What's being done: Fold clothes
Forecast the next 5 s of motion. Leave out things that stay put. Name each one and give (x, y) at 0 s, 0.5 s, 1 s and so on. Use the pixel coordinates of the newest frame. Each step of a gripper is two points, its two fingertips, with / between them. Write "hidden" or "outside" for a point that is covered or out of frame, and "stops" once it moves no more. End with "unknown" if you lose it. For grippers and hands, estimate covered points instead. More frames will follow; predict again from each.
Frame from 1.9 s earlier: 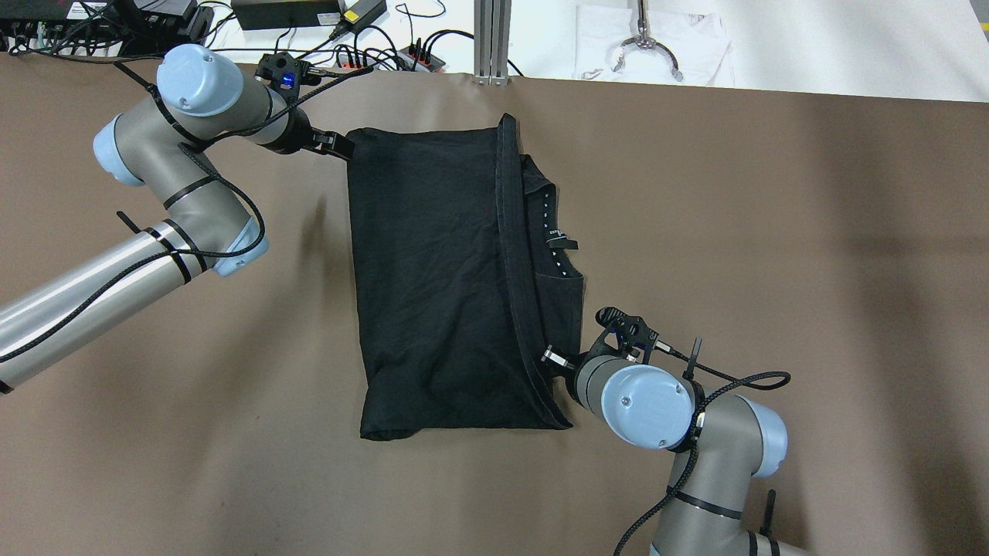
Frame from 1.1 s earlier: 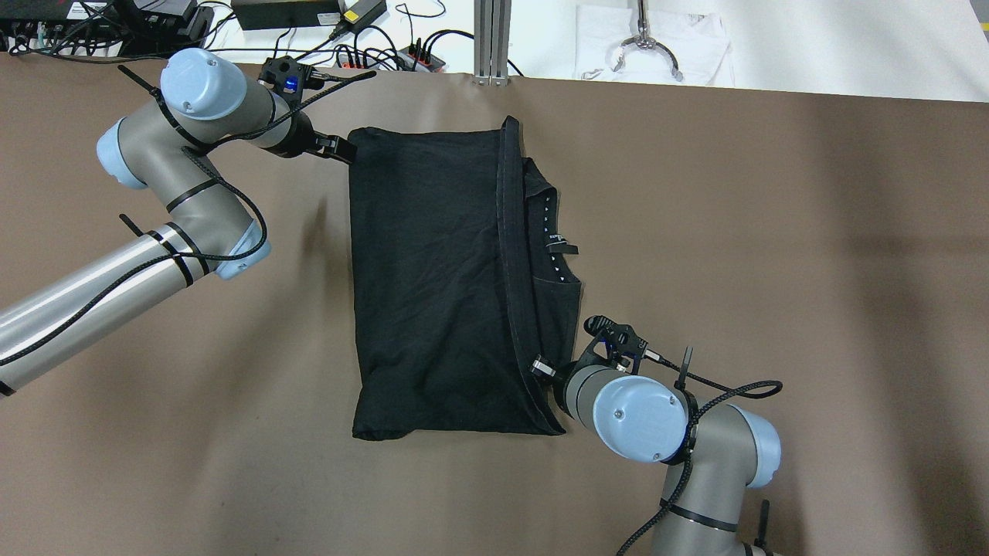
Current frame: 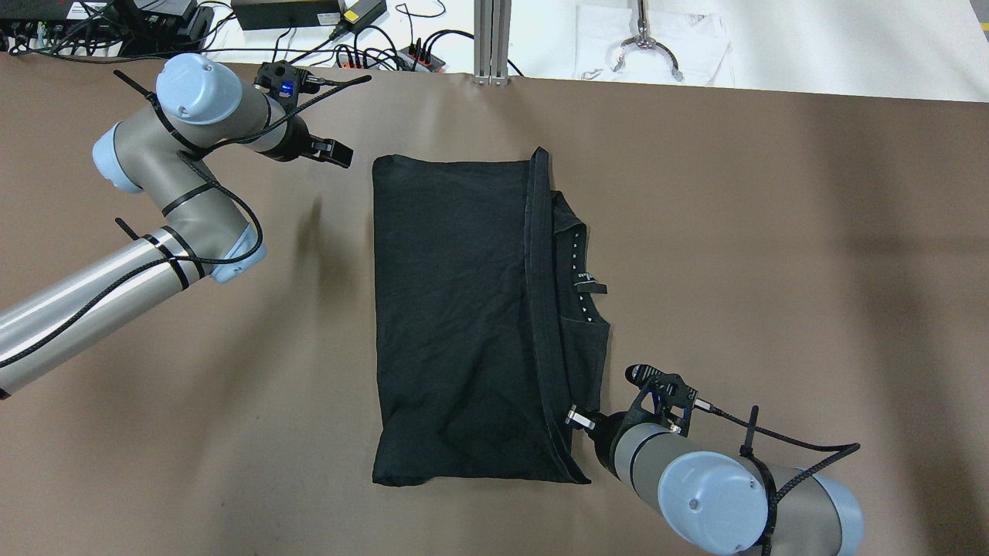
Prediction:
robot's right gripper: (584, 416)/(585, 417) (590, 406)/(622, 415) (556, 368)/(613, 371) (546, 356)/(601, 357) (524, 352)/(578, 353) (531, 345)/(584, 347) (545, 337)/(598, 340) (552, 337)/(606, 340) (524, 346)/(579, 349) (527, 359)/(579, 351) (564, 348)/(615, 334)

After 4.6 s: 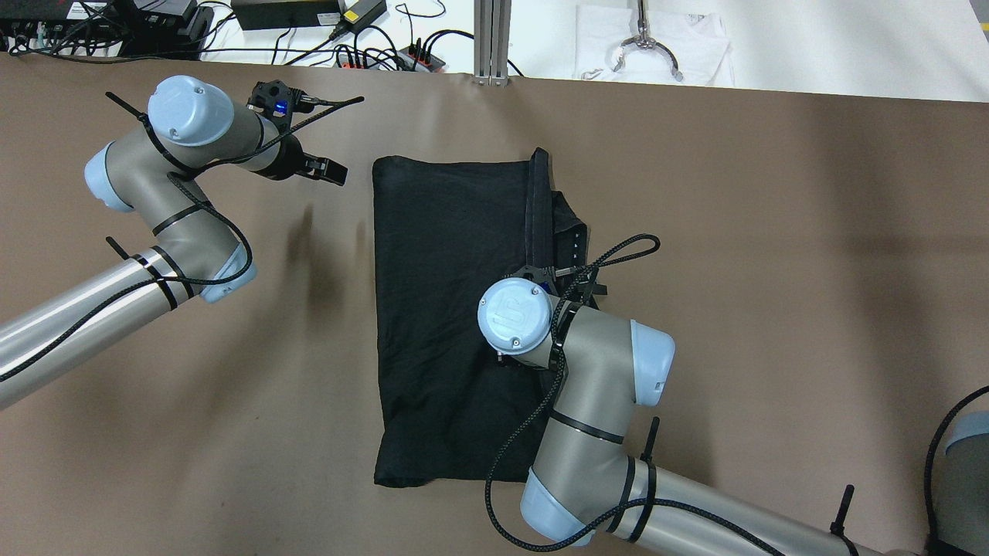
black shirt: (482, 321) (492, 321) (496, 321) (496, 321) (496, 321) (497, 321) (498, 321) (499, 321) (503, 329) (508, 341) (508, 341)
robot's right gripper: (533, 358)/(585, 348) (577, 344)/(628, 329) (618, 343)/(670, 326) (591, 349)/(645, 335) (579, 379)/(616, 373) (596, 387)/(605, 385) (604, 386)/(605, 386) (617, 421)/(617, 421) (614, 424)/(616, 424) (574, 351)/(624, 349) (569, 298)/(617, 295)

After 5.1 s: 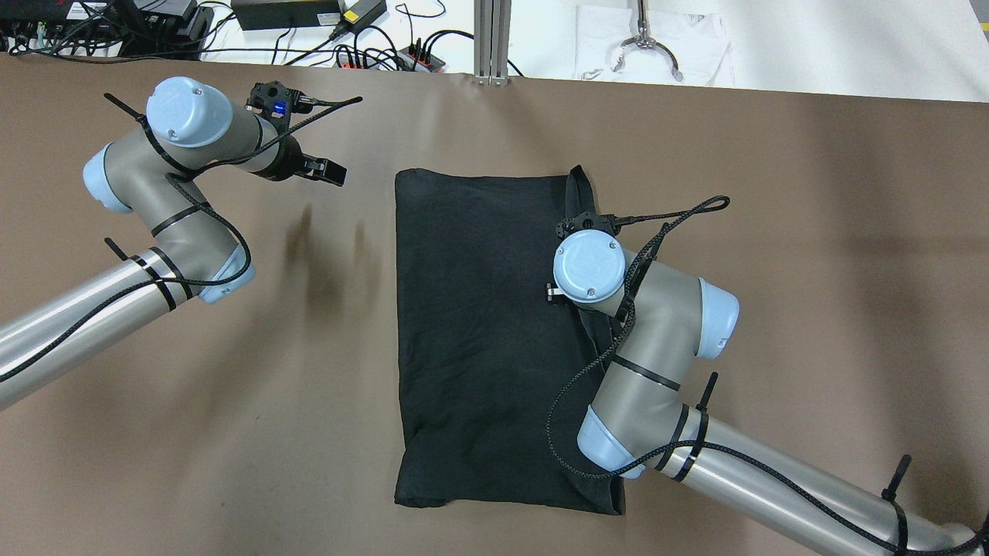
robot's left gripper: (297, 171)/(342, 181) (298, 171)/(343, 180) (298, 171)/(343, 180) (301, 169)/(347, 178) (306, 202)/(353, 201) (301, 329)/(348, 315) (330, 435)/(376, 416) (376, 455)/(421, 435) (389, 472)/(434, 453) (391, 488)/(437, 470) (397, 488)/(433, 473)
robot's right gripper: (572, 298)/(619, 294) (573, 296)/(620, 293) (621, 292)/(668, 284) (612, 294)/(666, 291) (548, 317)/(603, 338) (526, 326)/(575, 357) stops

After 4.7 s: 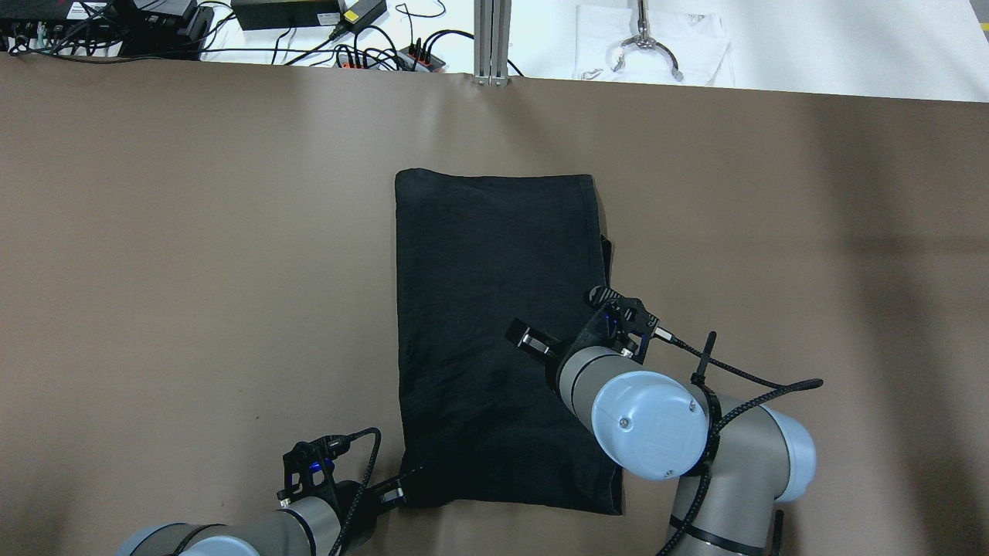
robot's left gripper: (392, 488)/(432, 472) (407, 485)/(429, 477) (416, 488)/(422, 486) (424, 487)/(426, 487) (423, 485)/(425, 485) (420, 483)/(422, 483) (417, 481)/(419, 481) stops
robot's right gripper: (523, 332)/(573, 362) (522, 331)/(572, 362) (525, 332)/(575, 362) (537, 363)/(584, 391) (561, 410)/(604, 446) (571, 424)/(612, 459) (572, 422)/(614, 455) (586, 428)/(626, 458) (596, 427)/(615, 443) (598, 415)/(612, 428) (598, 410)/(600, 412)

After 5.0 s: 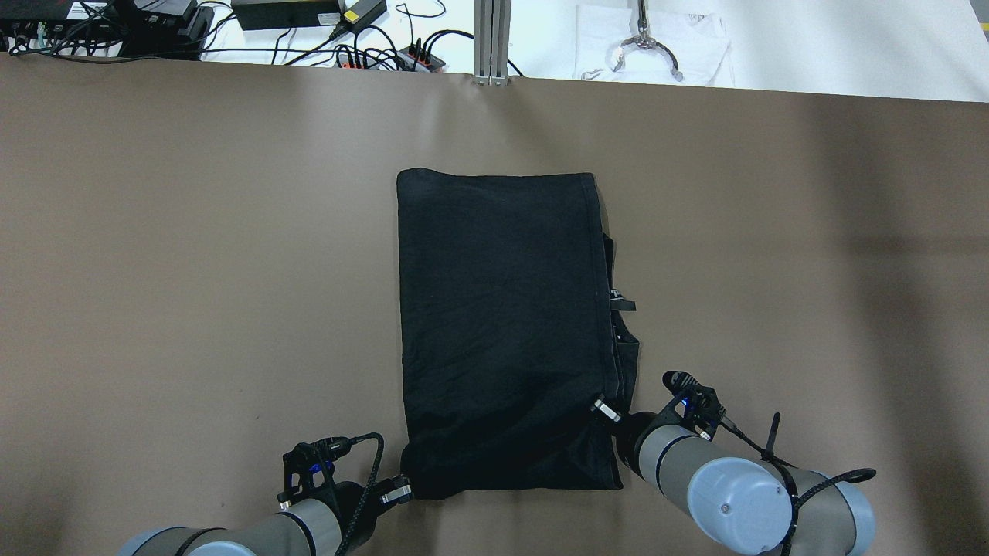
black shirt: (512, 335) (509, 342) (505, 387) (510, 360) (519, 326) (525, 300) (525, 296) stops
robot's left gripper: (416, 475)/(418, 475) (419, 488)/(420, 488) (406, 462)/(408, 462) (412, 324)/(414, 323) (414, 266)/(416, 265) (412, 238)/(416, 237) (398, 224)/(438, 216) (383, 230)/(435, 218) stops
robot's right gripper: (598, 410)/(600, 412) (586, 437)/(588, 439) (582, 456)/(584, 458) (603, 341)/(605, 343) (607, 293)/(609, 295) (589, 258)/(590, 260) (572, 230)/(607, 255) (543, 270)/(576, 303) (557, 288)/(574, 305) (564, 273)/(567, 277) (578, 214)/(579, 215)

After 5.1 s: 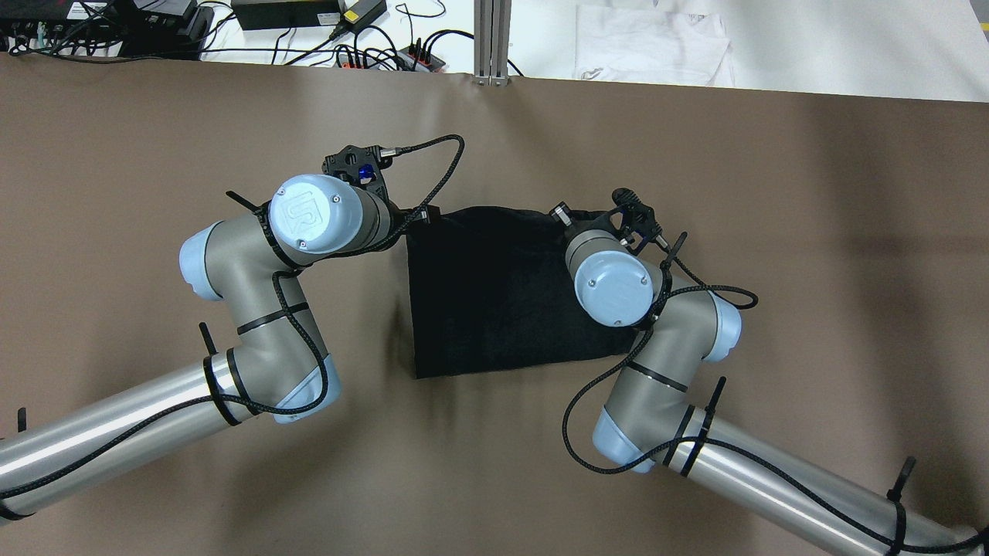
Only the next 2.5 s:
black shirt: (524, 289) (535, 271) (539, 264) stops
robot's left gripper: (376, 234)/(428, 223) (377, 234)/(429, 222) (355, 230)/(408, 221) (165, 202)/(224, 209) outside outside
robot's right gripper: (586, 200)/(586, 201) (599, 149)/(616, 164) (610, 193)/(659, 203) (762, 247)/(816, 231) (964, 242)/outside outside

